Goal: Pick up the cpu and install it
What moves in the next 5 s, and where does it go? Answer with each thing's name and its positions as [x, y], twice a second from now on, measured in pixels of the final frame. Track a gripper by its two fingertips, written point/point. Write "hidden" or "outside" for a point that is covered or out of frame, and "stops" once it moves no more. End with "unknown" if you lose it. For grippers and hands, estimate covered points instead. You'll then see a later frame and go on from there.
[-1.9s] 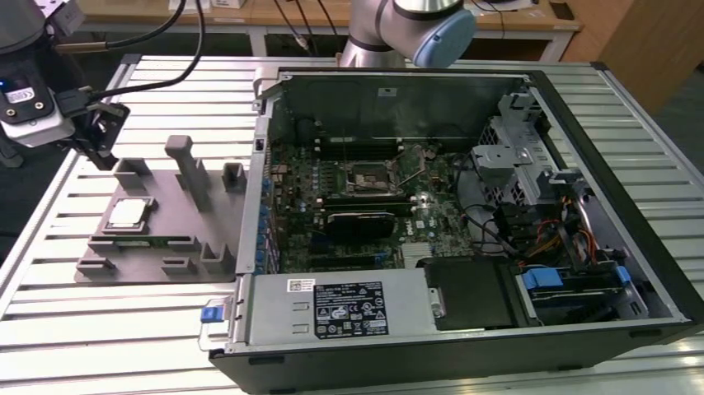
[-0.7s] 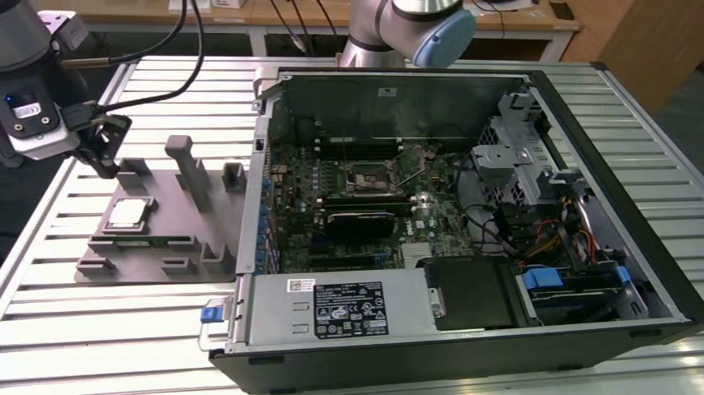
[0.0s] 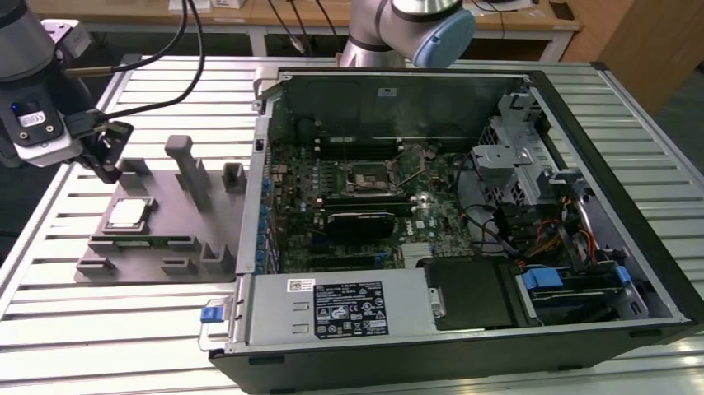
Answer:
gripper: [119, 184]/[118, 184] [120, 187]/[119, 187] [121, 190]/[120, 190] [122, 193]/[121, 193] [123, 197]/[123, 197] [125, 201]/[125, 201] [127, 204]/[126, 204] [128, 207]/[128, 207] stops

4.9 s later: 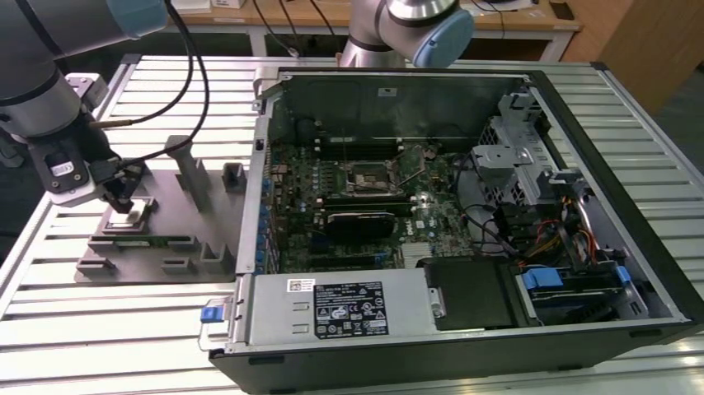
gripper: [131, 212]/[130, 212] [130, 212]/[130, 212] [132, 212]/[128, 212] [138, 212]/[122, 212] [144, 212]/[115, 211] [148, 211]/[108, 210] [148, 213]/[108, 212] [149, 216]/[109, 215] stops

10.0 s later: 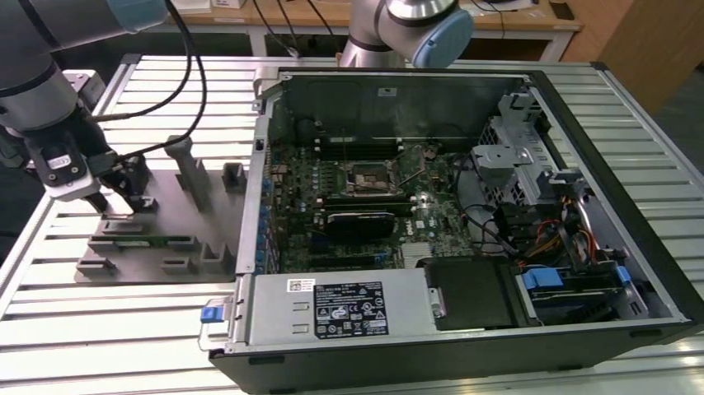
silver square CPU: [118, 204] [115, 202] [113, 199] [111, 196] [108, 193] [106, 190] [103, 187] [100, 183] [97, 180] [95, 176] [92, 173]
gripper: [141, 210]/[111, 210] [139, 208]/[109, 208] [137, 205]/[107, 205] [135, 202]/[104, 202] [133, 199]/[102, 199] [131, 196]/[99, 196] [128, 192]/[96, 192] [126, 190]/[93, 189] [124, 186]/[91, 186] [122, 184]/[89, 183] [120, 180]/[86, 180]

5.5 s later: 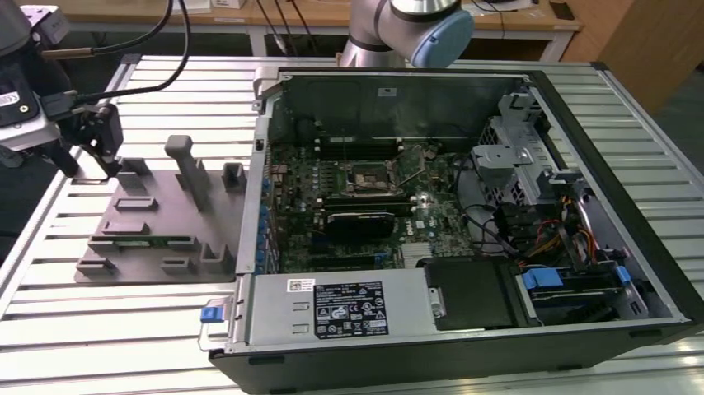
silver square CPU: [89, 169] [86, 165] [83, 162] [80, 158] [77, 154] [74, 150] [70, 146] [67, 142] [63, 136] [59, 131] [55, 126]
gripper: [117, 177]/[83, 177] [115, 174]/[81, 174] [113, 171]/[78, 171] [111, 168]/[75, 168] [108, 164]/[72, 164] [105, 160]/[69, 160] [102, 156]/[66, 156] [99, 151]/[62, 151] [96, 147]/[58, 146] [92, 141]/[54, 141] [89, 136]/[50, 136]

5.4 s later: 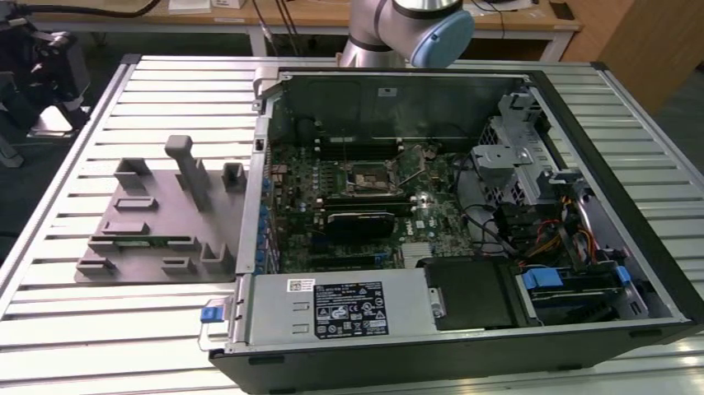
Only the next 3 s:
silver square CPU: [52, 122] [47, 116] [42, 110] [37, 104] [36, 103] [39, 103] [44, 103]
gripper: [86, 132]/[46, 132] [82, 127]/[41, 126] [78, 121]/[37, 121] [74, 115]/[32, 115] [73, 115]/[32, 114] [75, 115]/[33, 114] [80, 115]/[38, 114]

